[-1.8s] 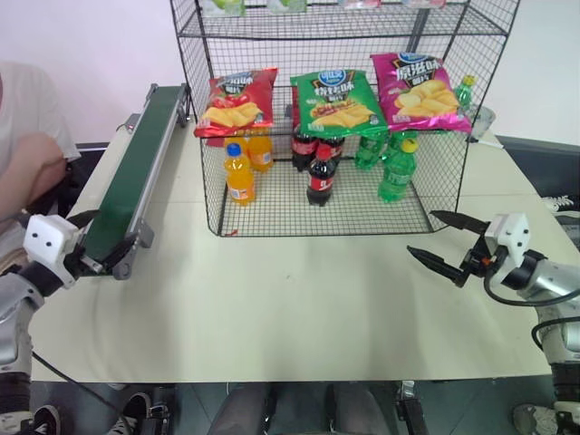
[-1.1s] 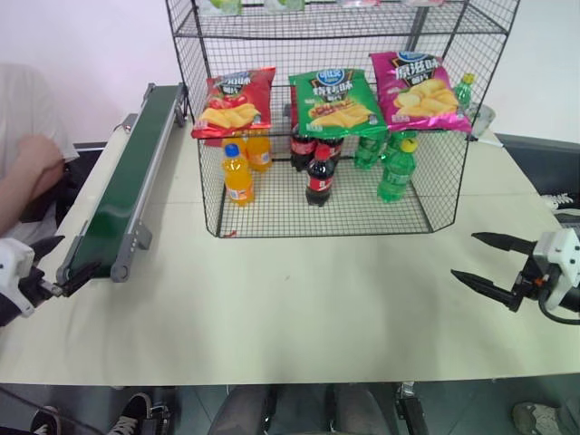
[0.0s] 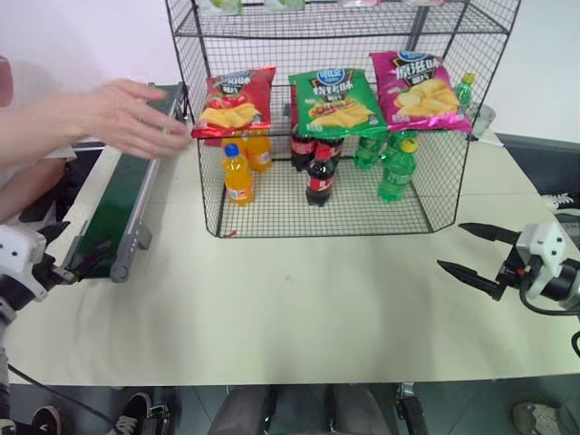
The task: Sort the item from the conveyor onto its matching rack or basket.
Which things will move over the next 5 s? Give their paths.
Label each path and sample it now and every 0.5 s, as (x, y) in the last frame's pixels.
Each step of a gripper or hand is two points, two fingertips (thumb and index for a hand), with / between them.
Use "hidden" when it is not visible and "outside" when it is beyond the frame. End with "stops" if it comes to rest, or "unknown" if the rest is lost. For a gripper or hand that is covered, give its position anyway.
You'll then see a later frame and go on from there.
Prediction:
red chip bag: (236, 102) (191, 91) (147, 79) (143, 97) (137, 117) (134, 138) (127, 163) (113, 192) (99, 219) (84, 244) (91, 244)
left gripper: (71, 222)/(111, 242) (75, 230)/(114, 252) (79, 239)/(117, 262) (69, 244)/(108, 268) (53, 251)/(95, 278) (37, 262)/(79, 290) (37, 268)/(72, 298) (45, 271)/(74, 301) (53, 269)/(74, 292) (63, 265)/(73, 279) (73, 263)/(76, 268)
right gripper: (458, 225)/(437, 261) (454, 223)/(433, 259) (449, 221)/(429, 258) (434, 220)/(416, 258) (412, 218)/(397, 259) (374, 230)/(368, 277) (356, 235)/(351, 284) (354, 235)/(349, 281) (355, 233)/(349, 278) (356, 230)/(350, 274) (360, 228)/(352, 271)
human hand: (167, 94)/(188, 130) (148, 89)/(164, 112) (129, 84)/(140, 93) (106, 109)/(115, 121) (60, 139)/(67, 153) (36, 155)/(42, 171) (46, 151)/(52, 167) stops

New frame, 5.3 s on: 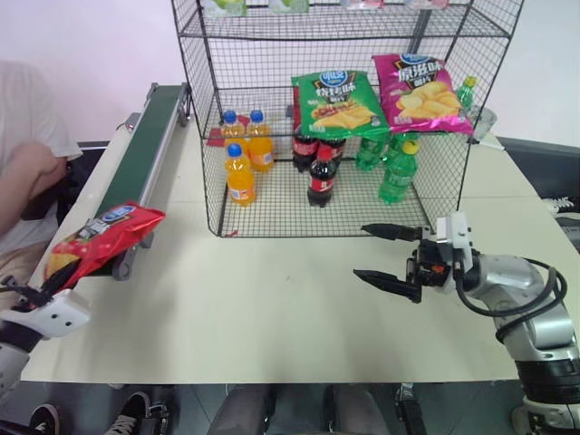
red chip bag: (101, 240) (162, 185) (225, 128) (247, 104) (253, 100) (248, 88) (251, 89) (255, 94) (263, 104) stops
left gripper: (79, 259)/(81, 263) (124, 194)/(128, 202) (185, 134)/(189, 142) (214, 112)/(218, 119) (243, 106)/(247, 112) (246, 92)/(251, 97) (247, 90)/(266, 96) (244, 94)/(291, 100) (243, 123)/(293, 125) (240, 138)/(277, 154) (238, 112)/(272, 150)
right gripper: (361, 228)/(353, 270) (374, 221)/(363, 262) (391, 211)/(376, 251) (399, 204)/(381, 242) (405, 196)/(385, 232) (407, 192)/(386, 228) (405, 193)/(383, 229) (401, 195)/(379, 231) stops

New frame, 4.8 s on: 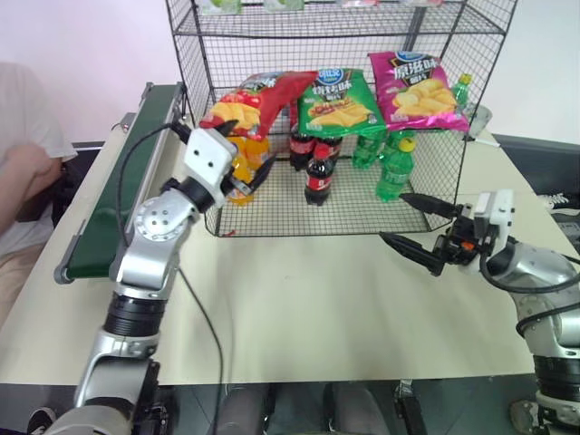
red chip bag: (259, 101) (266, 100) (269, 100) (266, 93) (254, 81) (260, 81) (269, 85) (275, 90) stops
left gripper: (237, 121)/(275, 155) (240, 100)/(268, 141) (236, 93)/(258, 134) (244, 105)/(246, 111) (227, 96)/(231, 102) (248, 102)/(252, 108) (245, 108)/(274, 121) (241, 116)/(295, 135) (249, 115)/(293, 138) (174, 162)/(211, 179) (111, 205)/(147, 217)
right gripper: (400, 196)/(379, 233) (393, 198)/(372, 234) (392, 199)/(372, 236) (393, 198)/(372, 234) (392, 198)/(371, 234) (405, 188)/(380, 224) (410, 185)/(385, 221) (413, 183)/(388, 219) (411, 184)/(387, 221) (426, 195)/(404, 232) (441, 207)/(420, 243)

